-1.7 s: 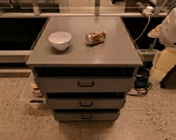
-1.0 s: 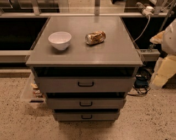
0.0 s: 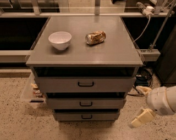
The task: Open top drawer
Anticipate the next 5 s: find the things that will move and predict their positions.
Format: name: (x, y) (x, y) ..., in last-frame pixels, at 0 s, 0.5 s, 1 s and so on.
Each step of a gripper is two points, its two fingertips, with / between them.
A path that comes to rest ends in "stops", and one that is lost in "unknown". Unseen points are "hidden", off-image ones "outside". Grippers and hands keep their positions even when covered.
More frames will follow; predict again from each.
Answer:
robot gripper: (136, 87)/(130, 126) (137, 86)/(129, 122) (134, 82)/(125, 116) (128, 78)/(119, 108) (125, 76)/(116, 104) (121, 75)/(112, 101) (113, 72)/(106, 97) (111, 69)/(103, 94) (111, 69)/(103, 94) (110, 69)/(103, 94) (111, 70)/(104, 95)

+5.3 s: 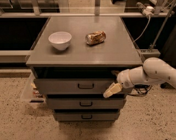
gray top drawer: (85, 81) (86, 83) (86, 84) (86, 84) (86, 84) (86, 84) (86, 84) (86, 85) (85, 86) (86, 87) (86, 89)
robot gripper: (111, 72)/(105, 96) (114, 77)/(109, 104) (117, 81)/(112, 113) (118, 81)/(114, 113) (117, 79)/(112, 110) (114, 78)/(109, 106) (111, 79)/(106, 105) (110, 80)/(106, 107) (109, 83)/(107, 111) (109, 85)/(108, 114) (110, 89)/(111, 122)

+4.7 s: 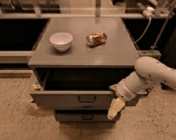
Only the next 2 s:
gray top drawer: (86, 88) (86, 90) (86, 91) (86, 94) (86, 96)
robot gripper: (109, 87)/(109, 118) (110, 90)/(112, 124) (112, 93)/(115, 130) (116, 96)/(119, 135) (120, 98)/(123, 139)

